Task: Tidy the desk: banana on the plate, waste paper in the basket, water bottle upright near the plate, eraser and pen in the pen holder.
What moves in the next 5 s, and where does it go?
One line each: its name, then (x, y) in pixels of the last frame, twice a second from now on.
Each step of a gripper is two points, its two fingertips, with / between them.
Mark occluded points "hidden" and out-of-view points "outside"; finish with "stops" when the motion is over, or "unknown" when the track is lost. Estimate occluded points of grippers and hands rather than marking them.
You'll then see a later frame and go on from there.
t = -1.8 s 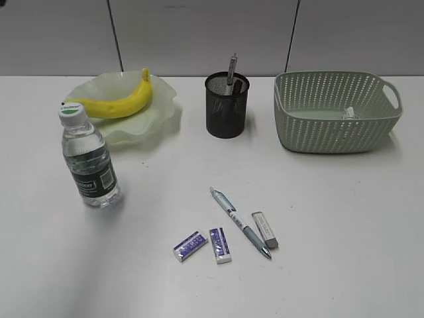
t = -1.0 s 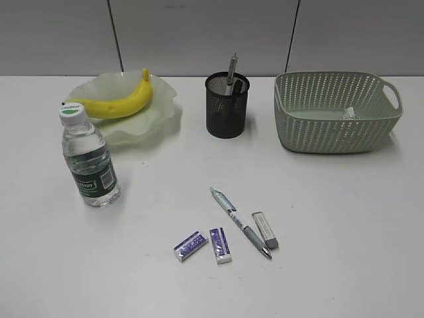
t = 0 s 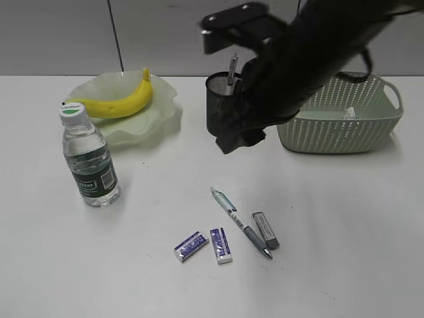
blue-grey pen: (240, 222) (240, 221) (227, 187) (215, 153) (213, 93) (220, 35) (222, 49) (222, 77) (225, 86) (227, 89) (227, 89)
robot's right gripper: (225, 144)/(248, 130) (211, 197)/(233, 185) (217, 209)/(234, 199) (208, 178)/(216, 174) outside outside (222, 27)/(230, 26) (216, 47)/(232, 46) (235, 49)/(256, 46) (337, 82)/(365, 72) outside

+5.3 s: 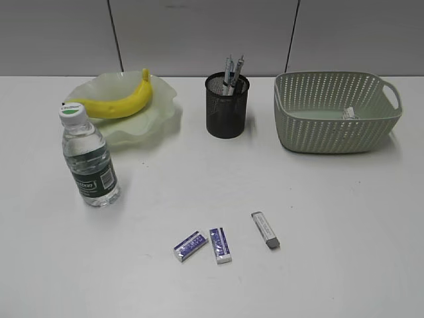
purple-sleeved eraser: (191, 246) (191, 246) (191, 246) (191, 246) hidden hidden hidden hidden (228, 85) hidden hidden
robot's left gripper: outside outside (129, 209)/(147, 224) (168, 229)/(187, 252) (179, 235)/(197, 258) (186, 240)/(193, 249) (234, 94)/(243, 100) (231, 40)/(241, 43) (219, 62)/(229, 63) (217, 64)/(234, 65) outside/(193, 6)

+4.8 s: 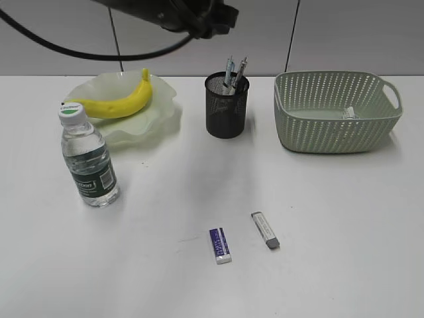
grey eraser: (266, 230) (266, 230) (266, 230) (266, 230) (266, 230) (266, 230) (266, 230) (262, 220) (233, 130) (226, 94) (227, 89)
robot's left gripper: (204, 19)/(223, 23) outside outside stops
robot's right gripper: outside outside outside outside (380, 165)/(407, 151) (252, 194)/(275, 185) (251, 229)/(274, 221) (259, 230)/(268, 226) (222, 104)/(231, 101) (216, 59)/(225, 56) (217, 63)/(231, 59)

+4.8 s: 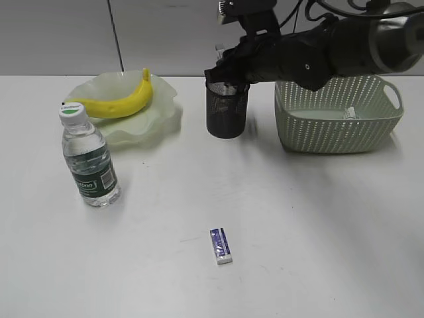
purple-sleeved eraser: (220, 246) (220, 246) (220, 246) (220, 246) (220, 246) (220, 246) (220, 246) (220, 246) (222, 246) (229, 227) (237, 195)
robot's left gripper: outside outside outside outside outside outside (123, 189)/(142, 197) (193, 203)/(213, 209) (201, 251)/(236, 252) (221, 251)/(232, 251) (233, 123)/(244, 124)
robot's right gripper: (220, 68)/(230, 65) (229, 47)/(245, 43) (313, 81)/(332, 76) (415, 184)/outside outside outside stops

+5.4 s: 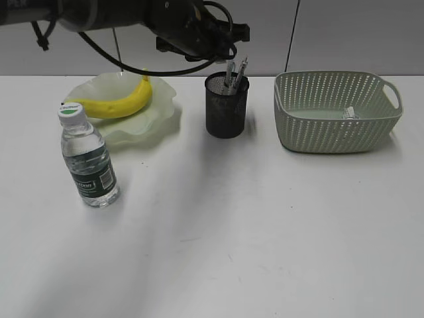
robot's left gripper: (216, 55)/(225, 54) (217, 78)/(230, 76) (190, 29)/(213, 26) outside outside stops

